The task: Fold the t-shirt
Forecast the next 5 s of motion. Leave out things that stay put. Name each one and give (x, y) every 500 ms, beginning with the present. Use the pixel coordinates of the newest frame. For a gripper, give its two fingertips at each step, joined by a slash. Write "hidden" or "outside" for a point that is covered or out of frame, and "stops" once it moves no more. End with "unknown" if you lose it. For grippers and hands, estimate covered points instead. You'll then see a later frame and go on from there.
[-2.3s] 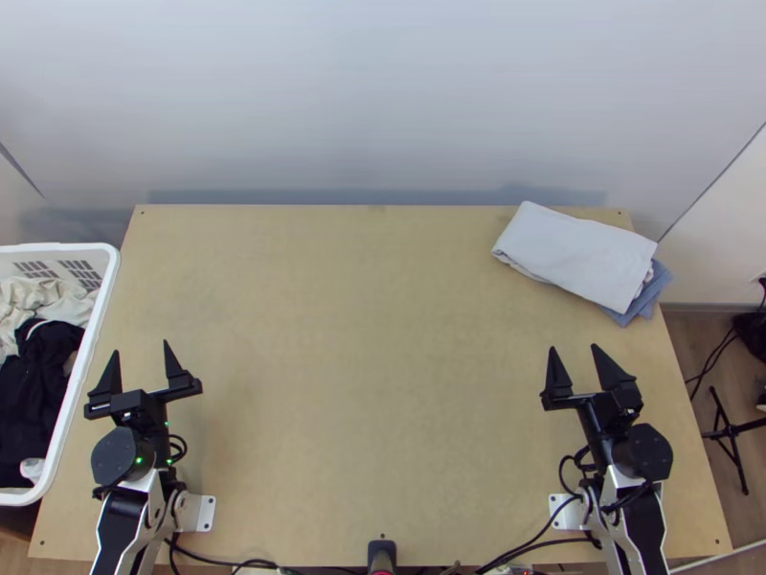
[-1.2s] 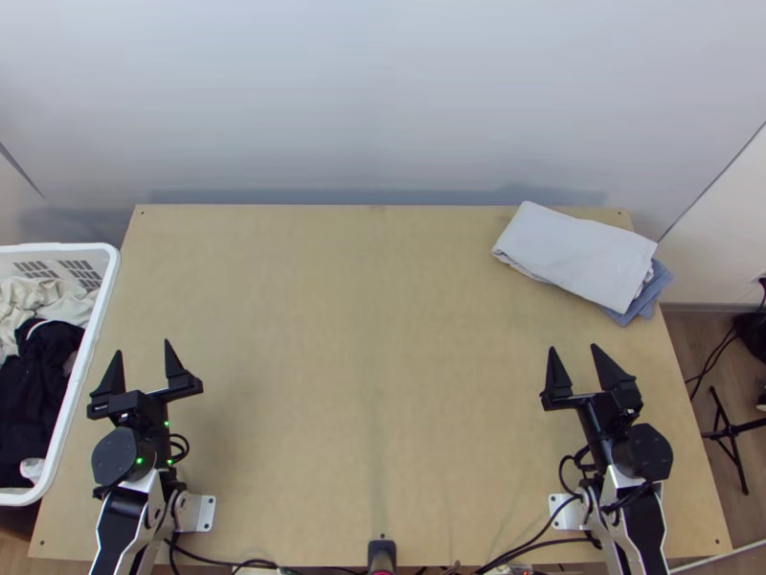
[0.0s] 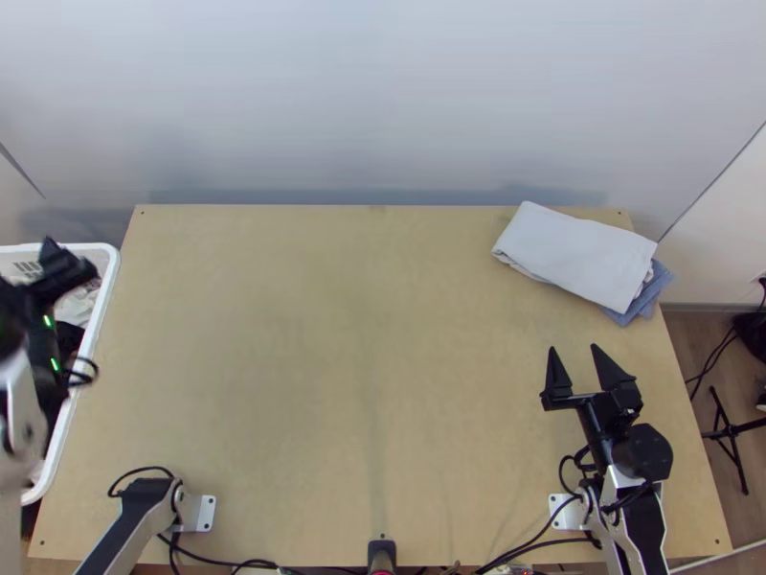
black t-shirt: (31, 377) (31, 377) (31, 377) (30, 376) (25, 365) (28, 322) (93, 289) (208, 325) (259, 362) (294, 376) (323, 387)
robot's left gripper: outside/(55, 234) outside/(14, 270) outside/(26, 311) (6, 344)/(40, 328) outside outside (12, 186)/(13, 186) (235, 302)/(235, 302) (342, 362)/(342, 363) (388, 324)/(412, 348) (329, 253)/(372, 278)

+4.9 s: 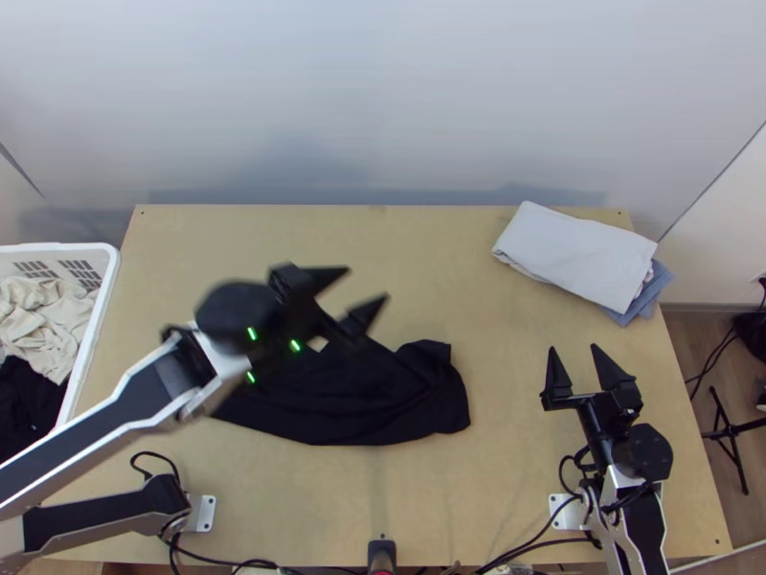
robot's left gripper: (352, 268)/(395, 297) (234, 243)/(279, 255) (192, 307)/(236, 309) (179, 344)/(222, 341) (194, 353)/(235, 351) (199, 352)/(240, 350) (198, 348)/(239, 347) (196, 346)/(237, 344) (199, 339)/(240, 338) stops
robot's right gripper: (547, 348)/(591, 344) (547, 348)/(591, 344) (547, 348)/(591, 344) (552, 344)/(594, 342) (493, 337)/(533, 330) (441, 328)/(477, 343) (433, 354)/(458, 364) (463, 342)/(463, 342) (509, 353)/(524, 360) (499, 313)/(513, 320) (463, 330)/(478, 335)

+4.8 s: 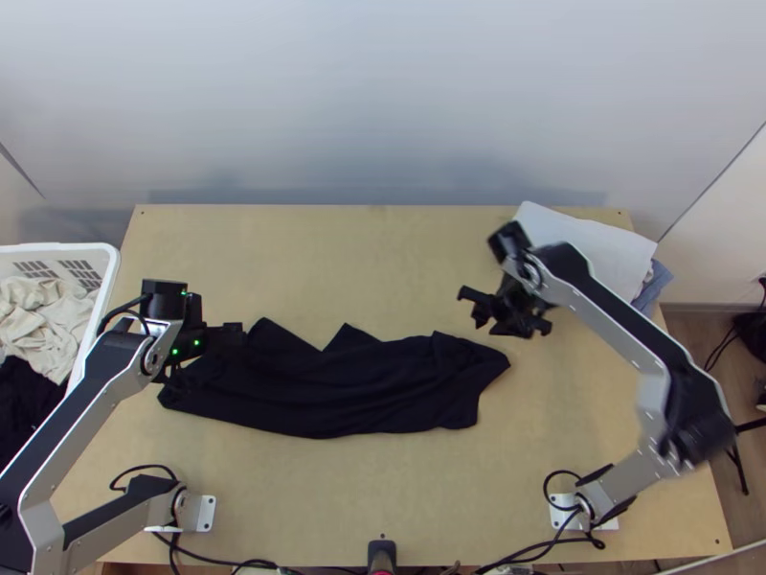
black t-shirt: (334, 382) (334, 382) (335, 381) (339, 378) (343, 374) (343, 374) (343, 374) (343, 374) (343, 374) (345, 371) (352, 356)
robot's left gripper: (200, 335)/(241, 334) (199, 335)/(241, 334) (197, 335)/(238, 334) (195, 334)/(236, 333) (190, 340)/(229, 344) (218, 330)/(255, 337) (214, 331)/(252, 340) (233, 348)/(267, 359) (236, 341)/(270, 350) (254, 340)/(256, 341) (235, 287)/(235, 287)
robot's right gripper: (475, 328)/(489, 334) (442, 331)/(462, 337) (432, 337)/(452, 342) (447, 320)/(447, 320) (475, 314)/(476, 314) (476, 318)/(476, 318) (476, 321)/(477, 321) (476, 320)/(477, 321) (476, 321)/(477, 321) (476, 322)/(476, 322) (490, 287)/(491, 287)

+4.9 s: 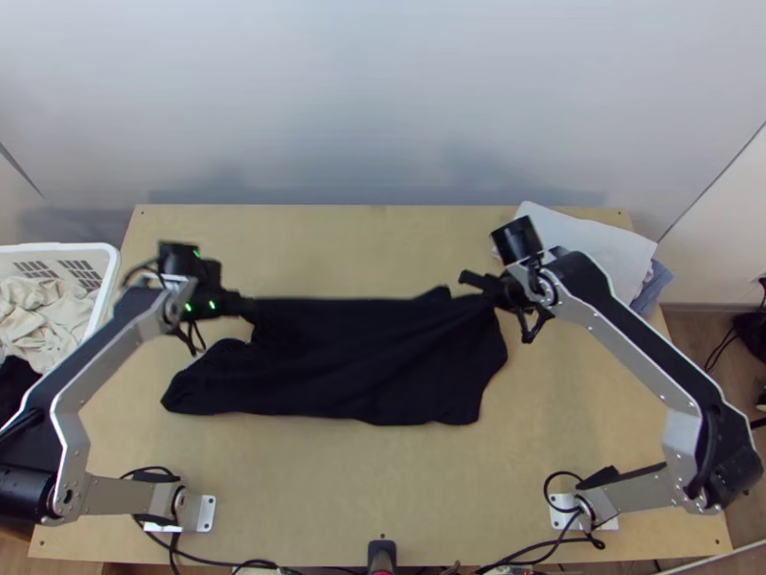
black t-shirt: (352, 361) (355, 338) (357, 316) (373, 308) (377, 318) stops
robot's left gripper: (243, 305)/(243, 305) (202, 211)/(202, 211) (174, 201)/(174, 201) (222, 314)/(222, 314) (235, 334)/(235, 334) (247, 336)/(247, 336) (250, 331)/(250, 331) stops
robot's right gripper: (488, 299)/(488, 299) (495, 215)/(496, 215) (519, 192)/(519, 192) (520, 342)/(521, 342) (511, 370)/(533, 374) (454, 358)/(467, 356) (440, 361)/(455, 359) (441, 360)/(457, 357) (446, 355)/(462, 352) (451, 354)/(460, 353) (457, 351)/(458, 351)

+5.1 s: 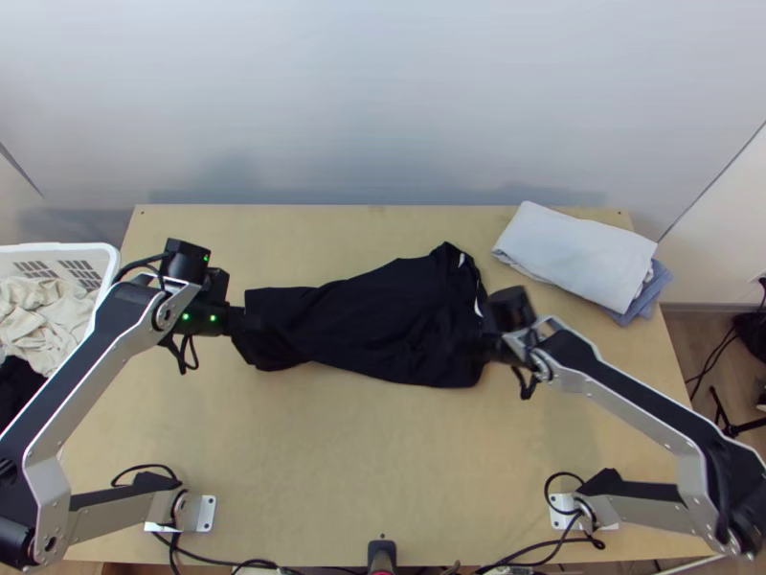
black t-shirt: (378, 321) (376, 311) (373, 309) (370, 307) (363, 281) (340, 223) (344, 258) (356, 317) (353, 353) (373, 240) (383, 246)
robot's left gripper: (246, 325)/(246, 325) (246, 307)/(246, 307) (228, 304)/(228, 304) (204, 300)/(204, 300) (188, 257)/(188, 257) (110, 163)/(110, 163) (23, 150)/(23, 150) outside outside (70, 179)/(70, 179) outside
robot's right gripper: (461, 341)/(461, 341) (514, 302)/(514, 302) (545, 295)/(545, 295) (550, 275)/(550, 275) (557, 234)/(557, 234) (577, 123)/(578, 123) (695, 110)/(695, 110) outside (757, 256)/(757, 256) (685, 140)/(685, 140) outside

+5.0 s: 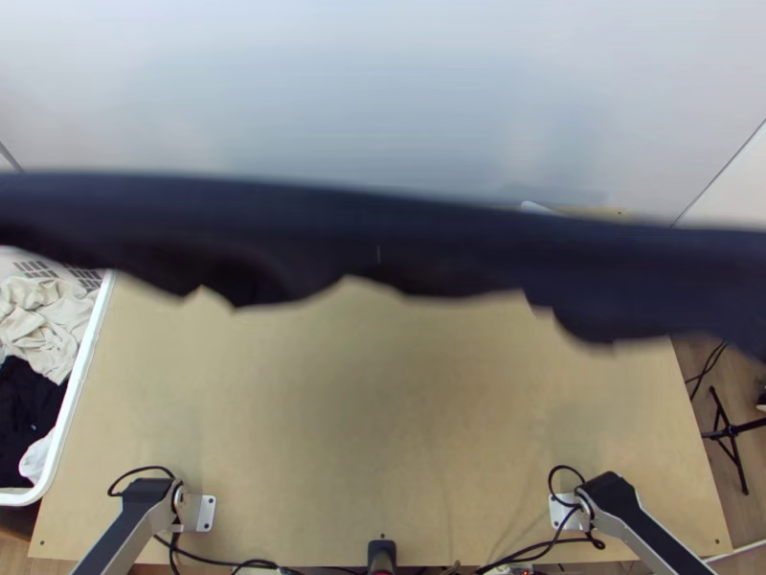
black t-shirt: (383, 246) (373, 425) (361, 443) (363, 419) (365, 356) (348, 334) stops
robot's left gripper: outside outside (182, 326)/(182, 326) (213, 288)/(213, 288) (218, 247)/(218, 247) (200, 216)/(229, 206) (181, 257)/(219, 261) (179, 357)/(213, 381) (178, 387)/(210, 413) (182, 407)/(210, 434) (210, 426)/(230, 456)
robot's right gripper: outside outside (547, 323)/(547, 323) (524, 267)/(524, 267) (520, 222)/(520, 222) (508, 191)/(531, 208) (515, 270)/(544, 295) (501, 405)/(520, 416) (477, 406)/(498, 415) (468, 397)/(479, 402) (473, 394)/(474, 394)

